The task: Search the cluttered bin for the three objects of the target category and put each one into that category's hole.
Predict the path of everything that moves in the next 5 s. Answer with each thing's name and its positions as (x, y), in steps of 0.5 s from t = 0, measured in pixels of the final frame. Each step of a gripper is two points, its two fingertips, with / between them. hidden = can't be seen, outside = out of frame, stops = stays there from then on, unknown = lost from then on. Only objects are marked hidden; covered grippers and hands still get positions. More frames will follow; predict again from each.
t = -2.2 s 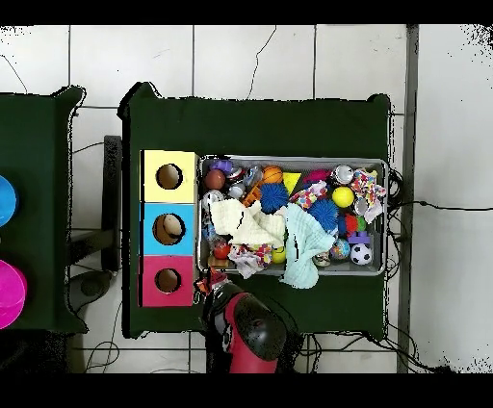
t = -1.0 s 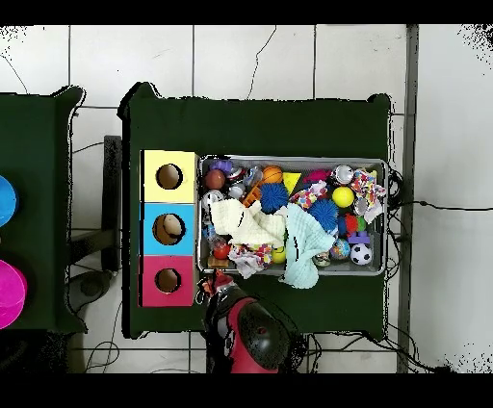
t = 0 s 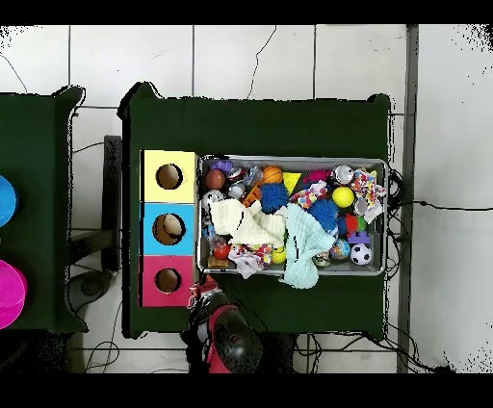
orange striped tiger plush keychain: (204, 289) (204, 289) (202, 291) (199, 292) (200, 293) (200, 293) (199, 289) (200, 284) (196, 278) (185, 272) (177, 269)
gripper: (207, 288)/(207, 288) (208, 288)/(208, 289) (206, 290)/(206, 290) (201, 290)/(202, 291) (205, 293)/(205, 294) (204, 293)/(204, 293) (202, 288)/(202, 288) (205, 283)/(205, 283) (200, 276)/(200, 276) (187, 267)/(188, 268) (182, 267)/(182, 267)

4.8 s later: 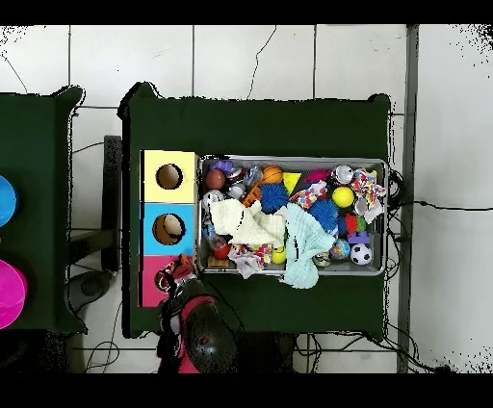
orange striped tiger plush keychain: (179, 269) (176, 269) (168, 268) (165, 267) (160, 271) (162, 275) (159, 279) (160, 280) (164, 280) stops
gripper: (183, 267)/(183, 267) (177, 266)/(177, 267) (168, 265)/(168, 265) (165, 265)/(165, 265) (162, 270)/(162, 270) (163, 274)/(163, 275) (161, 279)/(161, 279) (161, 281)/(161, 281) (168, 280)/(168, 281) (168, 274)/(176, 286) (166, 276)/(175, 287)

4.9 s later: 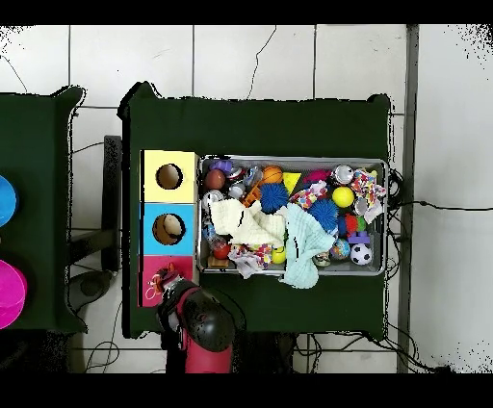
gripper: (168, 274)/(176, 286) (163, 281)/(174, 292) (163, 280)/(174, 291) (163, 279)/(174, 290) (170, 283)/(170, 283) (176, 276)/(176, 276) (187, 276)/(187, 276) (184, 281)/(184, 281) (182, 283)/(182, 283) (178, 284)/(178, 284) (183, 285)/(183, 285)

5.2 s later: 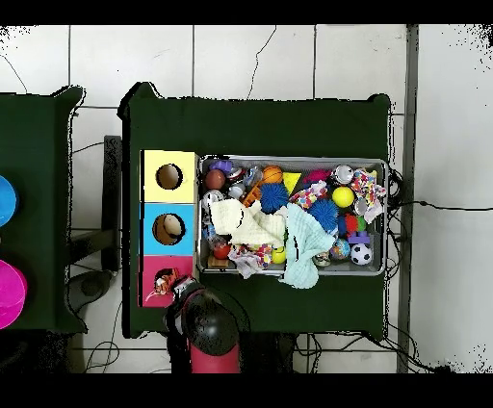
gripper: (188, 284)/(188, 284) (191, 286)/(191, 286) (191, 285)/(191, 285) (187, 283)/(187, 283) (181, 278)/(181, 278) (177, 283)/(177, 283) (178, 282)/(178, 282) (178, 279)/(178, 279) (183, 278)/(183, 278) (195, 273)/(195, 273) (216, 269)/(216, 269)

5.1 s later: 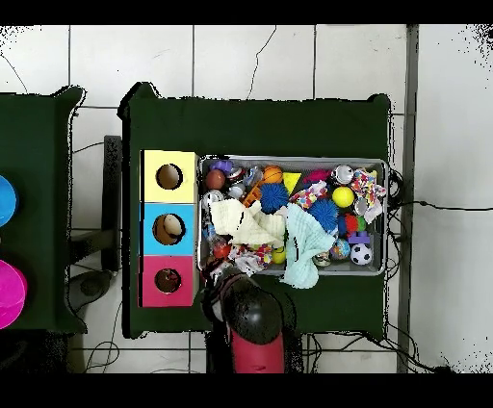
gripper: (218, 269)/(218, 269) (273, 272)/(273, 272) (292, 281)/(292, 281) (286, 283)/(286, 283) (298, 286)/(298, 286) (303, 288)/(303, 288) (289, 289)/(298, 296) (281, 291)/(293, 300) (274, 289)/(285, 298) (265, 291)/(276, 301) (255, 295)/(266, 304)

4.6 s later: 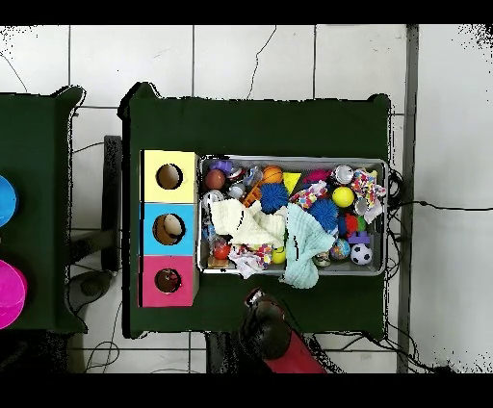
gripper: (264, 292)/(274, 301) (254, 295)/(265, 303) (251, 289)/(262, 297) (251, 286)/(262, 293) (255, 278)/(267, 285) (257, 283)/(268, 291) (263, 278)/(274, 286) (270, 278)/(281, 287) stops

